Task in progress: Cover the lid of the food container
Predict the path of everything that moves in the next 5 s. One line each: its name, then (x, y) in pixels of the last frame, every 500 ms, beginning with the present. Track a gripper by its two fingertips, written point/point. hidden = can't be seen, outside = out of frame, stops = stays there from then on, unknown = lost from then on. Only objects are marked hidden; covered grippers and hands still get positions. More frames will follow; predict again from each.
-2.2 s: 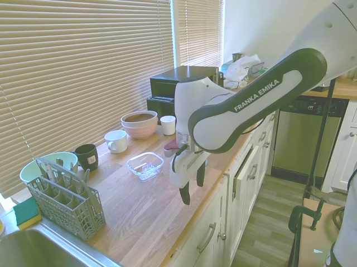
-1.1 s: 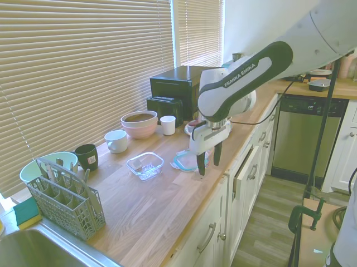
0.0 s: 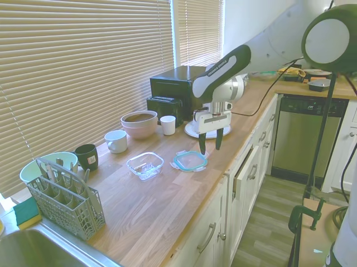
clear lid with teal rim: (190, 161) (190, 161) (190, 161) (189, 161) (188, 162) (187, 163) (185, 164) (185, 163) (186, 161) (189, 149) (188, 135)
robot gripper: (203, 154)/(218, 150) (199, 158)/(213, 154) (194, 159)/(209, 155) (191, 158)/(205, 154) (190, 159)/(204, 154) (193, 159)/(202, 156) (195, 159)/(199, 157) (195, 157)/(198, 156) (196, 153)/(199, 152) (193, 135)/(196, 134) (187, 120)/(190, 119)

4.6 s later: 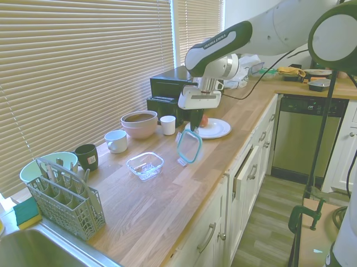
clear lid with teal rim: (189, 146) (187, 133) (182, 127) (175, 129) (169, 131) (167, 135) (164, 139) (159, 142) (154, 145) (148, 148) (145, 151)
robot gripper: (192, 131)/(195, 130) (186, 118)/(189, 117) (181, 111)/(184, 110) (173, 113)/(176, 112) (165, 115)/(167, 114) (162, 119)/(165, 118) (159, 123)/(162, 122) (152, 128)/(155, 127) (144, 134)/(147, 133) (135, 140)/(138, 139) (129, 147)/(132, 145)

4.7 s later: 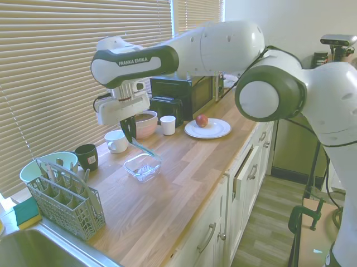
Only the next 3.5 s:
clear lid with teal rim: (146, 150) (144, 153) (142, 156) (143, 159) stops
robot gripper: (131, 143)/(134, 141) (127, 150)/(131, 148) (124, 157)/(127, 155) (124, 165)/(128, 163) (126, 166)/(130, 164) (127, 166)/(132, 163) (126, 165)/(137, 159) (120, 158)/(139, 149)

